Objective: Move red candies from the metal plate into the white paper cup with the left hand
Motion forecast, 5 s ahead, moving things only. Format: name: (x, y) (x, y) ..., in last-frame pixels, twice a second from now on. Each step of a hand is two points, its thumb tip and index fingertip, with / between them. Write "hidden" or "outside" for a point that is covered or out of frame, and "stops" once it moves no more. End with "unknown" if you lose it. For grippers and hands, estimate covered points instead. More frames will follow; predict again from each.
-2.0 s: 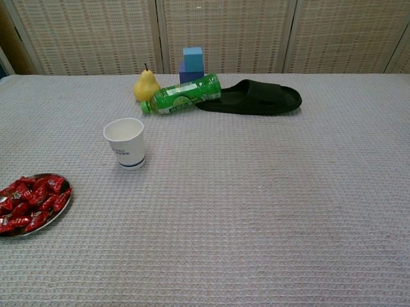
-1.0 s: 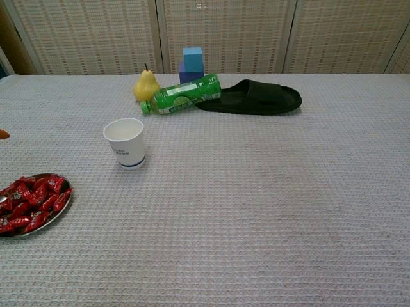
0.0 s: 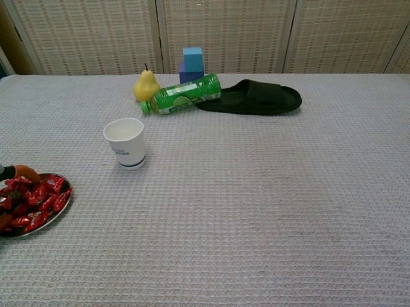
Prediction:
red wrapped candy: (20, 209) (22, 208) (23, 206) (25, 202) (25, 198) (25, 188) (54, 149) (109, 120) (132, 120) (127, 123) hidden
left robot hand: (12, 216)/(38, 182) (17, 215)/(31, 194) (21, 210)/(28, 202) (22, 203)/(29, 200) (21, 196)/(28, 196) (20, 184)/(29, 187) (50, 145)/(58, 150) (106, 117)/(112, 122) (130, 118)/(134, 122) (120, 126)/(128, 123) (109, 136)/(126, 118)

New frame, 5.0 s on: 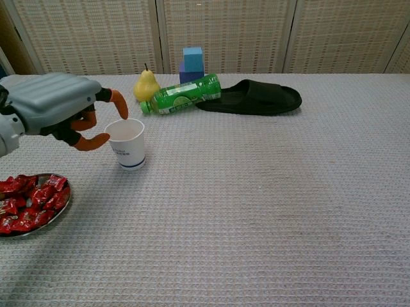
red wrapped candy: (42, 195) (42, 195) (42, 195) (41, 196) (38, 199) (34, 197) (49, 165) (86, 125) (121, 125) hidden hidden
left robot hand: (109, 136)/(126, 118) (44, 187)/(68, 160) (21, 210)/(51, 175) (34, 211)/(51, 186) (35, 210)/(48, 193) (33, 205)/(42, 192) (49, 172)/(56, 162) (86, 130)/(94, 123) (119, 130)/(129, 121) (107, 135)/(127, 112) (54, 160)/(79, 127)

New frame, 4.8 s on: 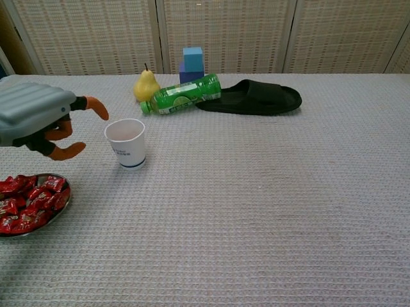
red wrapped candy: (8, 188) (8, 188) (8, 188) (8, 188) (8, 189) (6, 191) (3, 194) (3, 180) (34, 133) (87, 110) (116, 117)
left robot hand: (85, 145)/(107, 119) (8, 182)/(38, 140) (0, 205)/(8, 164) (0, 208)/(12, 172) (0, 211)/(14, 180) (0, 208)/(8, 185) (0, 204)/(3, 189) (4, 186)/(8, 177) (35, 139)/(40, 131) (87, 116)/(92, 109) (117, 122)/(121, 116)

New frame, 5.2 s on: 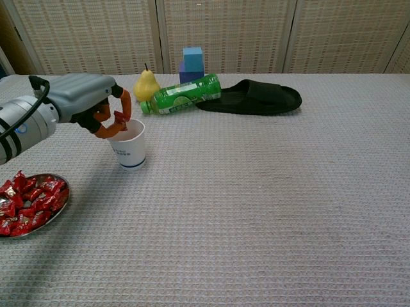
red wrapped candy: (28, 185) (28, 185) (28, 185) (28, 185) (28, 185) (28, 186) (26, 189) (21, 190) (22, 176) (48, 147) (103, 120)
red wrapped candy: (19, 182) (19, 182) (19, 182) (19, 182) (19, 182) (17, 184) (14, 186) (8, 186) (8, 171) (34, 141) (89, 114)
left robot hand: (122, 125)/(126, 119) (111, 127)/(129, 102) (29, 172)/(53, 140) (2, 184)/(28, 150) (5, 190)/(27, 167) (10, 193)/(27, 175) (13, 195)/(24, 183) (12, 194)/(17, 185) (14, 179)/(18, 171) (40, 150)/(44, 142) (96, 122)/(99, 115)

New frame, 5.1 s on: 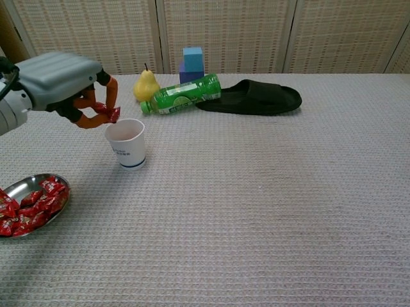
red wrapped candy: (113, 115) (134, 125) (131, 130) hidden hidden hidden hidden hidden hidden hidden hidden
red wrapped candy: (101, 109) (122, 118) (120, 124) (120, 125) (122, 126) hidden hidden hidden hidden hidden hidden
left robot hand: (107, 117)/(110, 109) (127, 127)/(130, 119) (124, 132)/(127, 123) (126, 133)/(148, 102) (128, 134)/(151, 102) (126, 131)/(149, 99) (100, 139)/(124, 105) (65, 191)/(93, 154) (55, 205)/(77, 177) (55, 207)/(73, 185) (56, 211)/(70, 193)

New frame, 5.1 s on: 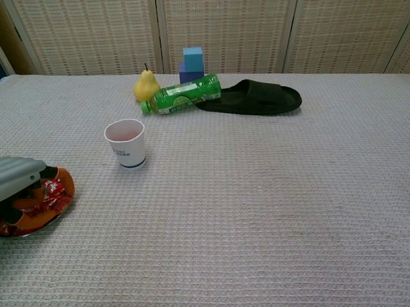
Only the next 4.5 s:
red wrapped candy: (54, 187) (51, 189) (52, 194) (52, 191) (68, 147) (107, 122) (122, 128) (130, 140) stops
left robot hand: (56, 212)/(70, 195) (54, 212)/(63, 198) (53, 214)/(60, 202) (49, 199)/(55, 189) (65, 152)/(71, 142) (106, 126)/(110, 118) (117, 123)/(126, 111) (120, 124)/(135, 106) (44, 171)/(65, 145) (4, 209)/(22, 182)

